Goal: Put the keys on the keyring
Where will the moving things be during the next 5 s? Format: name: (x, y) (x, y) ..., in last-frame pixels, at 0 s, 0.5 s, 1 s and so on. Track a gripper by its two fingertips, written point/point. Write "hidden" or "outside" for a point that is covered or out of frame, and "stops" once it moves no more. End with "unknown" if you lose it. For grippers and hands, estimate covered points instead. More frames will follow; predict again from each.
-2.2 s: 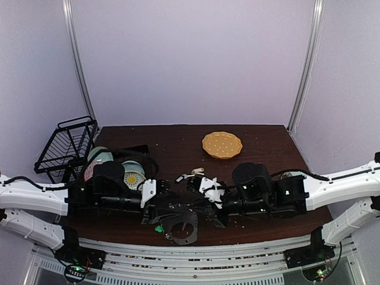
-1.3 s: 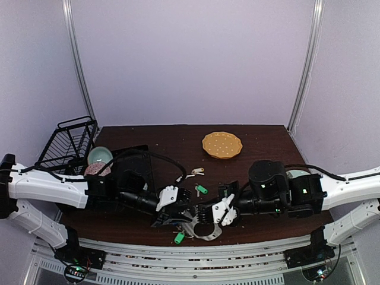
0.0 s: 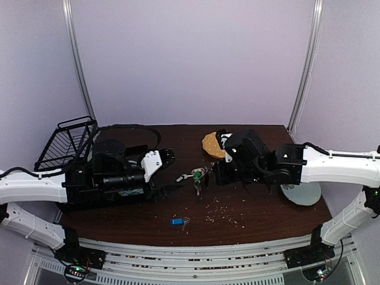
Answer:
metal keyring plate with tagged keys: (200, 178) (200, 182) (196, 189) (193, 191) (192, 189) (187, 182) (178, 172) (174, 166) (174, 166) (175, 168) (180, 180)
robot's left gripper: (175, 160)/(183, 186) (188, 173)/(197, 197) (187, 181)/(192, 195) (182, 189)/(184, 195) (181, 192)/(181, 192) (174, 183)/(174, 183) (165, 174)/(165, 174) (163, 169)/(163, 169) (162, 169)/(162, 169) (163, 170)/(163, 170) (169, 173)/(169, 173)
robot's right gripper: (214, 168)/(214, 168) (209, 172)/(209, 172) (199, 183)/(199, 183) (197, 185)/(197, 185) (198, 190)/(199, 190) (201, 193)/(206, 188) (188, 176)/(192, 171) (177, 169)/(179, 166) (176, 170)/(177, 169) (180, 169)/(180, 169) (184, 165)/(184, 165)

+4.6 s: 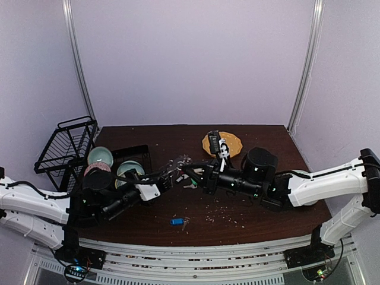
metal keyring plate with tagged keys: (175, 168) (182, 183) (181, 193) (182, 207) (173, 204) (174, 205) (176, 206) (175, 205) (171, 208) (157, 198) (142, 184)
robot's left gripper: (165, 172)/(165, 172) (169, 171)/(173, 183) (171, 159)/(175, 192) (175, 176)/(176, 188) (173, 185)/(174, 190) (174, 182)/(175, 189) (173, 185)/(174, 189) (173, 187)/(173, 187) (166, 188)/(166, 188) (154, 175)/(154, 175) (137, 163)/(137, 163)
robot's right gripper: (184, 166)/(184, 166) (186, 165)/(186, 165) (187, 176)/(187, 176) (182, 185)/(182, 185) (180, 188)/(180, 188) (178, 190)/(178, 190) (178, 189)/(178, 189) (178, 192)/(179, 187) (193, 172)/(197, 162) (196, 166)/(203, 162) (185, 206)/(190, 202)

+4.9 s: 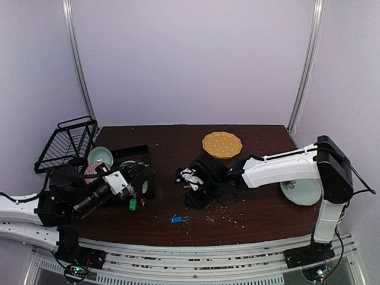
metal keyring plate with tagged keys: (142, 184) (142, 182) (141, 179) (146, 180) (145, 180) (148, 184) (159, 192) (171, 201) (183, 210) stops
key with blue tag: (179, 220) (179, 220) (179, 220) (179, 220) (178, 219) (181, 214) (198, 206) (194, 206) (189, 207) stops
robot's left gripper: (137, 163)/(137, 163) (135, 161)/(135, 161) (136, 161)/(136, 161) (137, 162)/(137, 162) (137, 162)/(137, 162) (138, 163)/(138, 163) (154, 175)/(154, 175) (177, 188)/(177, 188) (183, 191)/(183, 191) stops
robot's right gripper: (186, 204)/(191, 199) (182, 222)/(185, 216) (178, 219)/(181, 213) (184, 221)/(186, 217) (182, 219)/(182, 218) (184, 216)/(184, 216) (204, 199)/(204, 199) (199, 200)/(199, 200) (194, 201)/(194, 201) (189, 198)/(189, 198) (190, 195)/(190, 195)

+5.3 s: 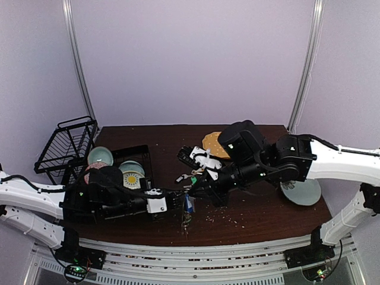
metal keyring plate with tagged keys: (185, 213) (185, 212) (184, 210) (184, 210) (183, 212) (181, 215) (184, 216) (182, 220) (181, 220) (184, 221) (192, 215)
key with blue tag: (189, 202) (190, 202) (192, 201) (193, 201) (189, 204) (186, 207) (188, 207) (191, 207) (191, 209) (193, 209) (200, 204)
robot's left gripper: (184, 192)/(184, 192) (183, 192)/(183, 192) (183, 191)/(183, 191) (181, 194)/(181, 194) (180, 200)/(180, 200) stops
robot's right gripper: (190, 192)/(190, 192) (192, 192)/(192, 192) (192, 192)/(192, 192) (191, 192)/(191, 192) (189, 199)/(189, 199) (199, 193)/(201, 182) (188, 200)/(187, 188) (187, 197)/(187, 189) (186, 201)/(185, 191) (187, 203)/(186, 196) (186, 200)/(186, 199)

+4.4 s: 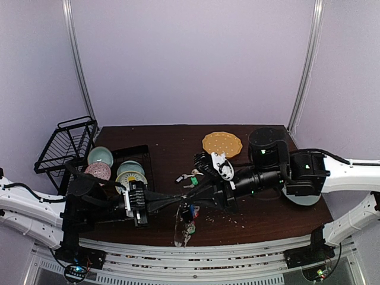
metal keyring plate with tagged keys: (183, 222) (191, 217) (199, 211) (206, 213) (199, 217) (199, 219) (198, 217) (188, 211) (189, 210) (187, 210) (186, 211)
key with blue tag: (192, 210) (198, 205) (205, 199) (208, 205) (205, 208) (205, 207) (202, 204) (192, 199) (192, 197) (190, 194) (190, 195)
robot's left gripper: (181, 197)/(181, 197) (181, 198)/(181, 198) (179, 185)/(183, 204) (191, 188)/(192, 196) (196, 194)/(197, 199) (199, 196)/(199, 196) (190, 195)/(190, 195) (185, 188)/(185, 188) stops
robot's right gripper: (187, 201)/(186, 197) (186, 200)/(186, 199) (195, 190)/(195, 190) (205, 197)/(205, 197) (200, 199)/(200, 199) (201, 198)/(201, 198) (202, 192)/(203, 182) (195, 193)/(195, 191) (200, 191)/(201, 184) (189, 189)/(189, 182) (186, 191)/(185, 185)

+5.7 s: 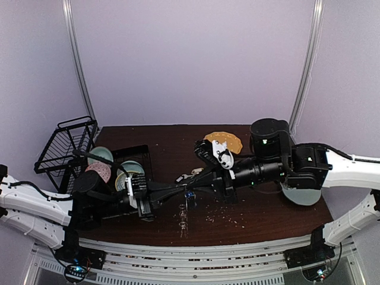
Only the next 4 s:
metal keyring plate with tagged keys: (185, 211) (186, 199) (191, 180) (192, 183) (193, 174) (189, 168) (193, 167) (195, 182) (193, 183)
key with blue tag: (190, 195) (192, 181) (190, 175) (188, 178) (191, 173) (192, 167) (194, 165) (194, 168) (195, 173)
robot's left gripper: (183, 188)/(183, 188) (169, 162)/(179, 184) (176, 170)/(187, 187) (172, 168)/(176, 174) (170, 161)/(180, 184) (189, 165)/(194, 173) (186, 156)/(190, 161) (188, 152)/(196, 165) (181, 149)/(188, 170)
robot's right gripper: (187, 186)/(187, 186) (191, 168)/(191, 168) (192, 161)/(192, 161) (193, 164)/(193, 164) (196, 162)/(196, 162) (198, 154)/(198, 154) (196, 154)/(196, 154) (196, 154)/(196, 154) (199, 157)/(199, 157)

